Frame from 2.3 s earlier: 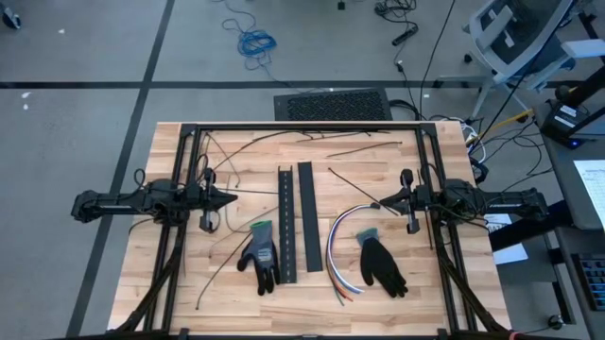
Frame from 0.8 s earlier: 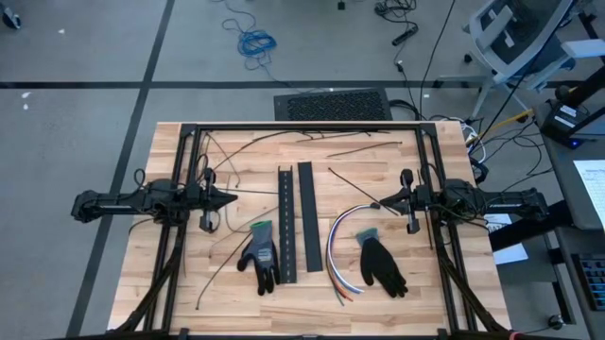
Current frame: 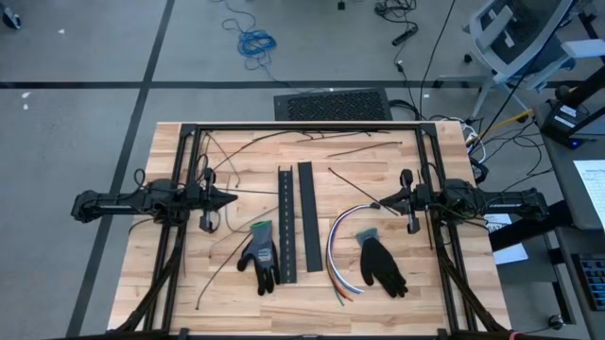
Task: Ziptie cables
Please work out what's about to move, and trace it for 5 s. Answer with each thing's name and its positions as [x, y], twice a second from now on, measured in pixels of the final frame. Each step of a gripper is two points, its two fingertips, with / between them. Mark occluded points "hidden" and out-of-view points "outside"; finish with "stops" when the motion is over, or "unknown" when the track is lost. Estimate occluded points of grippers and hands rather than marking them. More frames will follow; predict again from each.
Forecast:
black slotted cable duct: [286, 225] [286, 225] [286, 225] [286, 225] [286, 225] [286, 225] [286, 225] [286, 225] [286, 225] [286, 225] [275, 216]
robot's left gripper: [240, 201]/[240, 201] [240, 201]/[240, 201] [240, 201]/[240, 201] [239, 199]/[239, 199] [202, 153]/[202, 153] [246, 132]/[247, 133] [282, 183]/[283, 186] [293, 212]/[296, 218] [277, 204]/[283, 207] [277, 213]/[283, 216] [268, 201]/[274, 207]
robot's right gripper: [379, 201]/[379, 201] [396, 167]/[396, 167] [351, 173]/[351, 173] [350, 165]/[350, 165] [352, 151]/[352, 151] [346, 127]/[346, 127] [355, 171]/[358, 164] [362, 181]/[366, 171] stops

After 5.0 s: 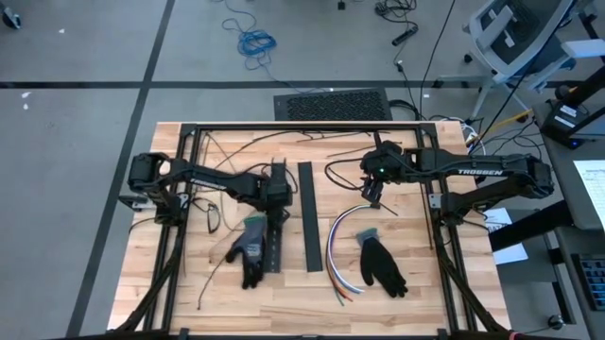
black slotted cable duct: [275, 216] [272, 198] [273, 198] [273, 198] [273, 198] [273, 198] [273, 198] [273, 198] [273, 198] [273, 198] [264, 198]
flat black duct cover: [309, 216] [308, 218] [308, 218] [308, 218] [308, 218] [308, 218] [307, 218] [305, 216] [303, 215] [303, 215] [292, 209]
grey and black work glove: [251, 250] [232, 234] stops
curved black zip tie: [217, 267] [200, 246] stops
robot's left gripper: [268, 201]/[274, 207] [274, 175]/[277, 182] [295, 174]/[299, 182] [300, 183]/[304, 195] [290, 201]/[296, 213] [267, 192]/[275, 203] [251, 186]/[259, 198] [251, 185]/[259, 196] [284, 190]/[290, 201] [299, 203]/[305, 213] [281, 202]/[285, 209]
robot's right gripper: [361, 177]/[366, 167] [361, 177]/[366, 167] [362, 178]/[367, 168] [369, 180]/[374, 170] [358, 188]/[362, 181] [339, 198]/[339, 197] [326, 200]/[326, 200] [305, 172]/[305, 172] [323, 148]/[323, 148] [362, 135]/[362, 135] [364, 135]/[364, 135]

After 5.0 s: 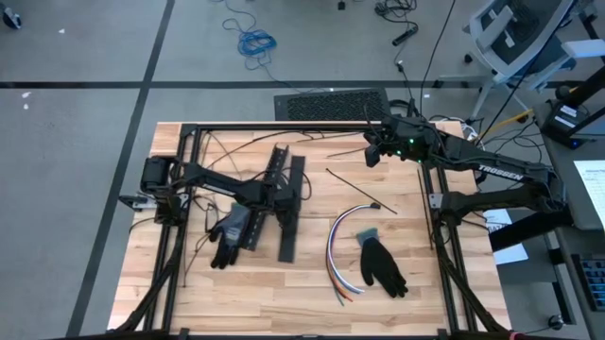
black zip tie: [361, 192] [361, 192] [361, 192] [361, 192] [361, 192] [361, 192] [361, 192] [361, 191] [361, 189] [361, 181] [360, 167]
flat black duct cover: [292, 209] [280, 199] stops
robot's left gripper: [281, 202]/[285, 209] [273, 191]/[273, 191] [301, 177]/[301, 177] [303, 174]/[306, 182] [291, 181]/[295, 189] [290, 186]/[294, 194] [289, 190]/[293, 199] [289, 190]/[293, 199] [287, 192]/[291, 201] [286, 192]/[289, 201] [286, 185]/[290, 194]
robot's right gripper: [364, 135]/[364, 135] [364, 135]/[364, 135] [364, 143]/[364, 143] [357, 165]/[362, 155] [334, 172]/[340, 165] [334, 175]/[337, 170] [328, 177]/[331, 172] [328, 175]/[328, 175] [325, 179]/[326, 177] [325, 178]/[326, 176] [327, 169]/[327, 169]

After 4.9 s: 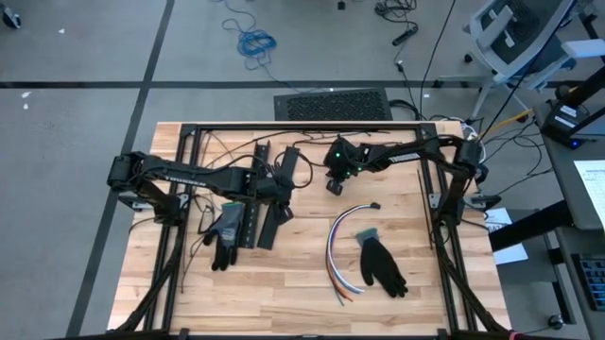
black zip tie: [359, 168] [363, 164] [341, 150] [320, 158] [320, 158] [319, 157] [320, 160] [319, 156] [320, 162] [308, 179] [293, 195]
robot's left gripper: [286, 188]/[290, 197] [303, 174]/[307, 182] [310, 161]/[311, 164] [311, 160]/[312, 167] [322, 156]/[323, 165] [322, 155]/[323, 163] [322, 150]/[324, 157] [322, 149]/[322, 149] [323, 153]/[323, 153] [320, 173]/[320, 173] [290, 190]/[290, 190]
robot's right gripper: [328, 173]/[328, 173] [327, 157]/[327, 157] [318, 124]/[318, 124] [314, 126]/[314, 126] [313, 128]/[313, 128] [312, 131]/[312, 131] [311, 131]/[311, 131] [311, 131]/[311, 131] [310, 133]/[310, 131] [321, 128]/[319, 123] [323, 155]/[317, 148]

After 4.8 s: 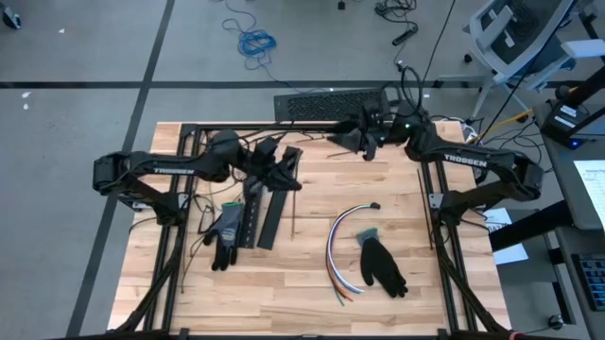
black zip tie: [295, 192] [292, 198] [293, 202] [291, 209] [291, 214] [302, 218] [300, 211] [303, 213] [306, 208] [305, 197] [303, 189]
robot's left gripper: [299, 189]/[299, 189] [298, 194]/[298, 194] [300, 192]/[300, 192] [299, 200]/[299, 200] [296, 208]/[296, 208] [313, 210]/[313, 210] [305, 206]/[305, 206] [309, 213]/[309, 213] [314, 199]/[314, 199] [313, 189]/[313, 189] [316, 184]/[316, 184]
robot's right gripper: [327, 139]/[323, 132] [318, 163]/[310, 155] [315, 170]/[306, 161] [311, 172]/[302, 163] [316, 176]/[306, 168] [313, 175]/[304, 167] [323, 174]/[312, 167] [329, 172]/[317, 166] [328, 174]/[316, 168] [329, 168]/[317, 161] [328, 163]/[317, 156]

